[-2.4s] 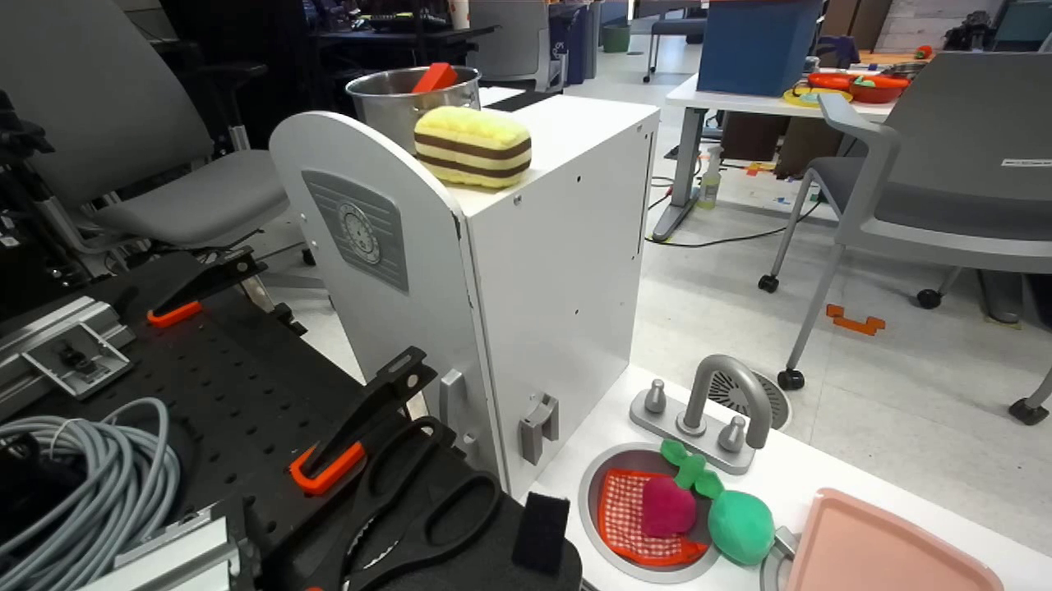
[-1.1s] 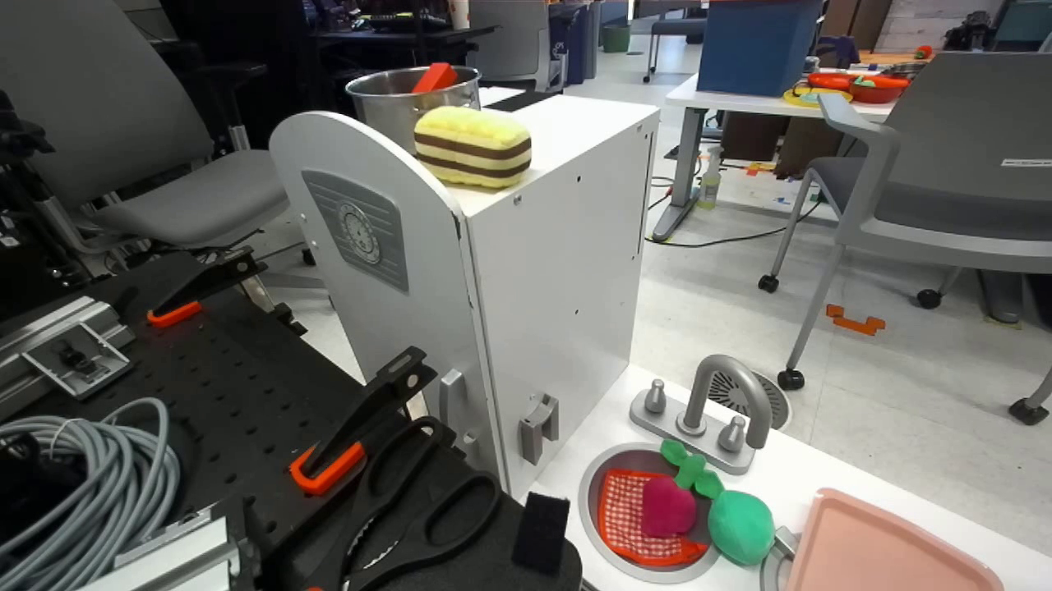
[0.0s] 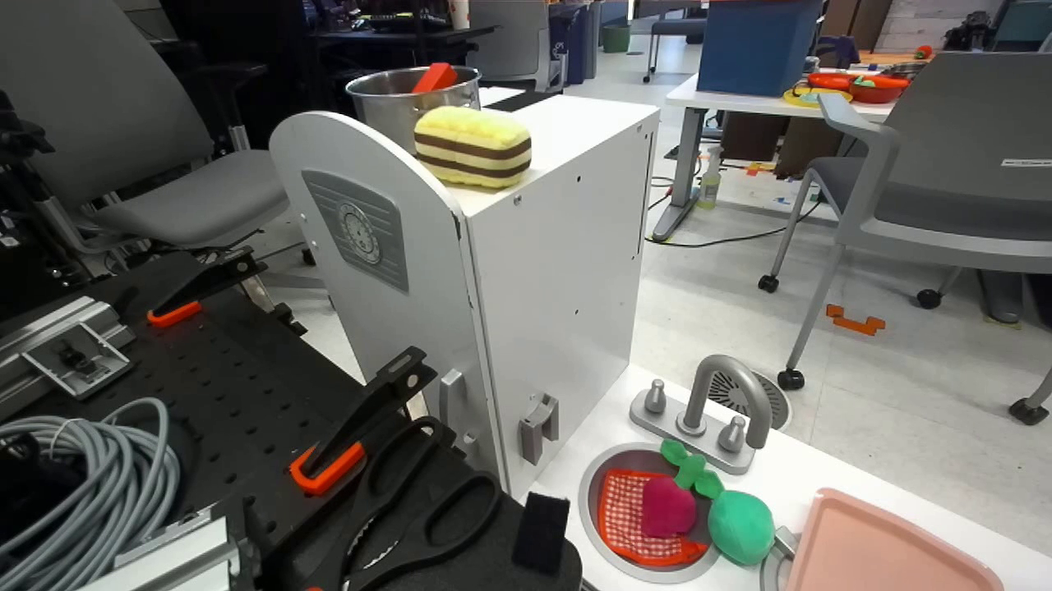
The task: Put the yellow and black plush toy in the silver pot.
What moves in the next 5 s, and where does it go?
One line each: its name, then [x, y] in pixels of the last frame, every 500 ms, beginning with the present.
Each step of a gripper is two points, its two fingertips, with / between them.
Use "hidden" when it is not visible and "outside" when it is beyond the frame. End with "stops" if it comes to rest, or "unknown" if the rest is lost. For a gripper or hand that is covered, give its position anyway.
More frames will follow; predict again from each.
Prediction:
black robot gripper: outside outside outside outside outside outside outside [391, 94]/[478, 67] [399, 109]/[483, 82] [425, 112]/[509, 85] [431, 130]/[513, 102]

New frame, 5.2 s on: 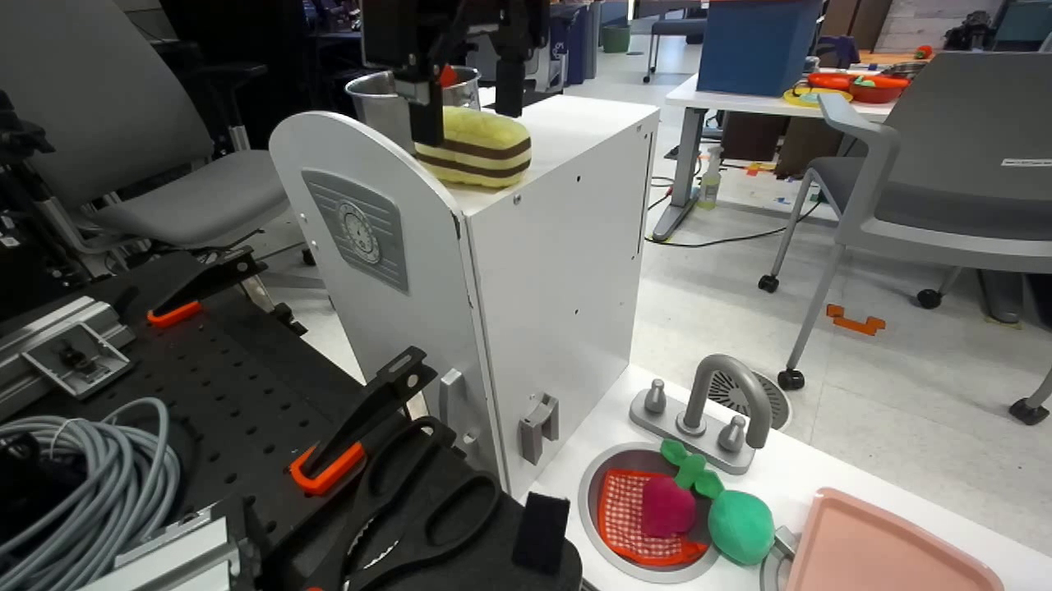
yellow and black striped plush toy: [472, 148] [471, 148] [469, 149] [476, 132] [461, 95] [393, 20] [362, 13] [332, 6] [359, 1] [379, 5] [393, 4]
black robot gripper: [427, 143]/[508, 115] [422, 157]/[496, 127] [438, 159]/[485, 128] [457, 144]/[485, 119] [450, 105]/[465, 85] [388, 21]/[406, 7] outside outside outside outside outside

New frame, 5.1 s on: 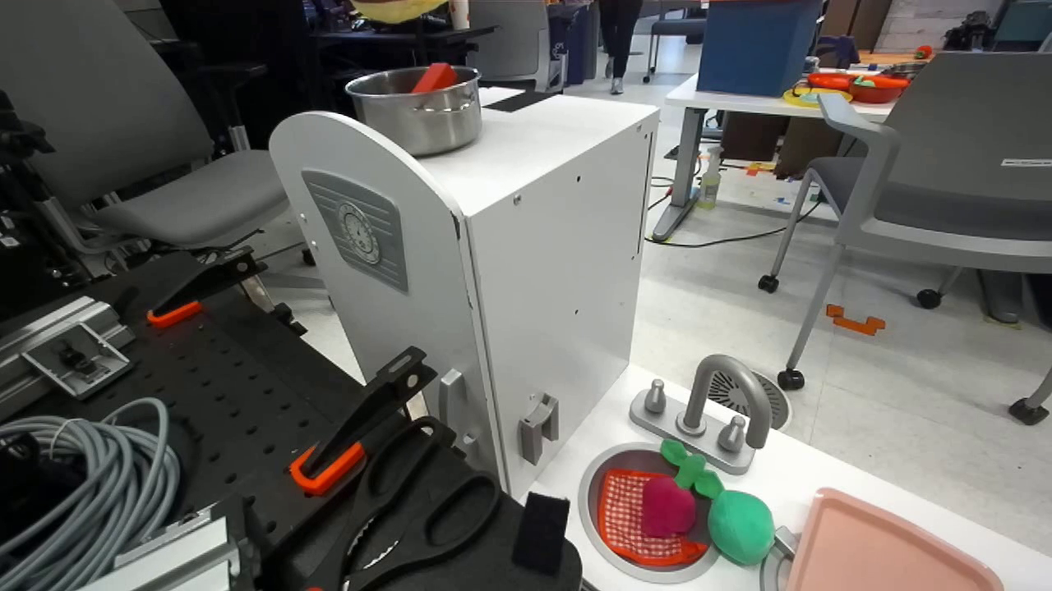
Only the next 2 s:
yellow and black striped plush toy: [394, 3] [392, 31] [390, 67] stops

